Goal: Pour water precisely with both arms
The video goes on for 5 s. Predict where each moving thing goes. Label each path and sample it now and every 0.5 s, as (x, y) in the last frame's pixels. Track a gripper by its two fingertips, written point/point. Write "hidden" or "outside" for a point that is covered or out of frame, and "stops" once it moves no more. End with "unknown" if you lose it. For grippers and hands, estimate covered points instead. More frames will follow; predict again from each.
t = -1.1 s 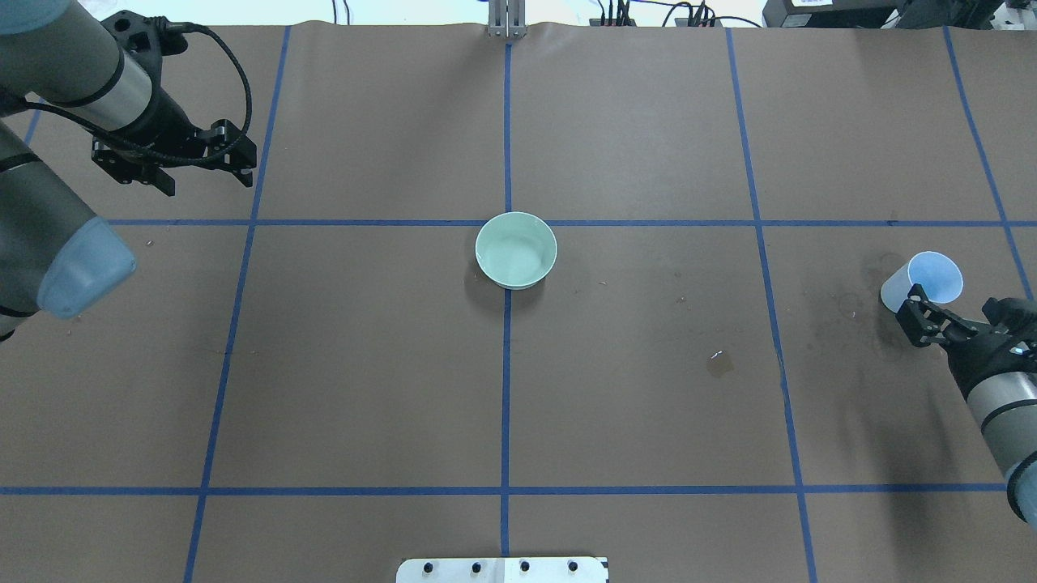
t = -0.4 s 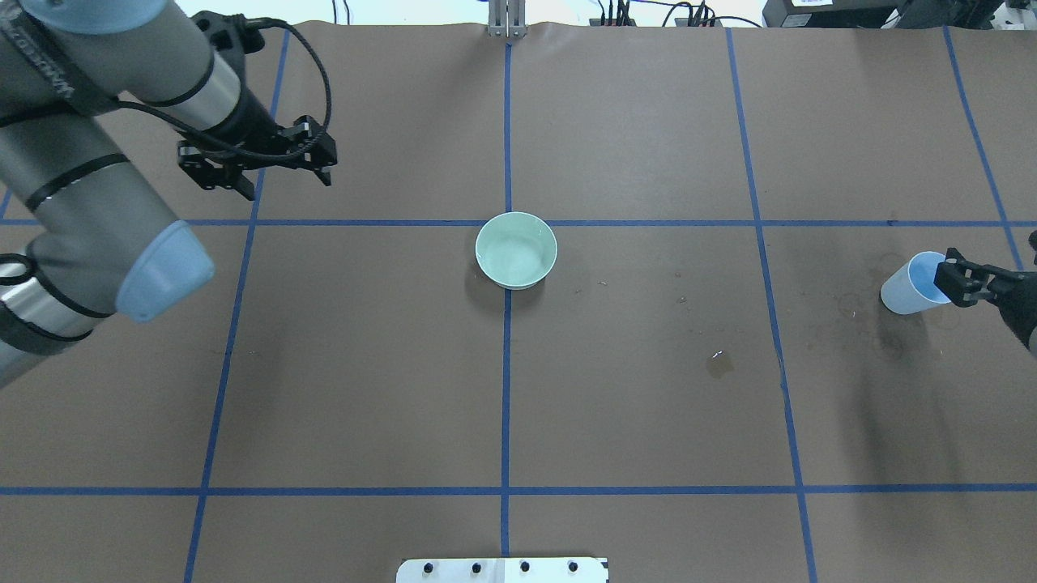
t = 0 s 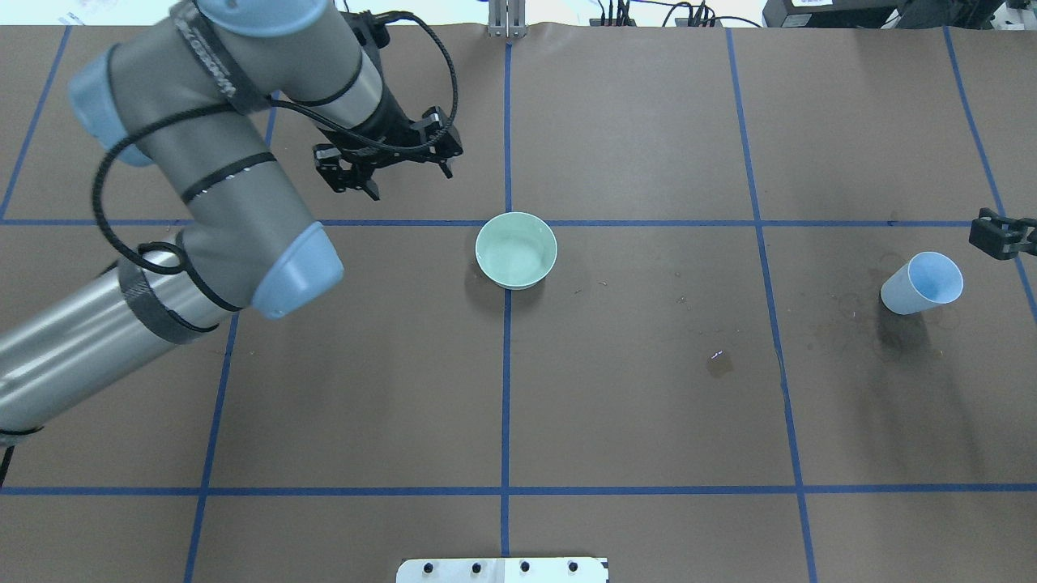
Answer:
pale green bowl: (515, 251) (515, 251) (515, 251) (515, 251) (518, 252) (508, 209) (400, 198) (238, 221) (75, 243) (63, 255) (63, 266)
robot's left gripper: (377, 193)/(443, 174) (440, 233)/(497, 213) (445, 257)/(500, 239) (449, 264)/(500, 251) (474, 263)/(484, 261) (478, 229)/(479, 229) (374, 170)/(375, 169) (156, 176)/(157, 176) (31, 238)/(32, 238) (17, 259)/(18, 259) (24, 272)/(26, 272)
robot's right gripper: (986, 215)/outside outside outside outside outside outside outside stops

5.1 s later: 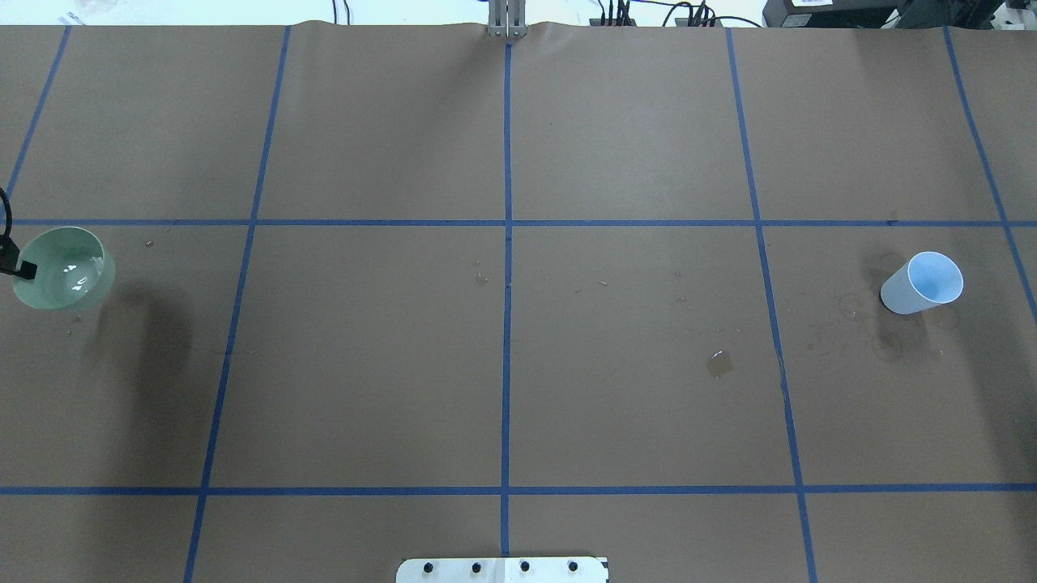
pale green bowl: (63, 269) (101, 296) (110, 304) stops
robot's left gripper: (33, 276)/(34, 276) (66, 299)/(67, 299) (57, 302)/(81, 303) (46, 278)/(98, 280) outside/(63, 223) outside outside outside outside outside outside

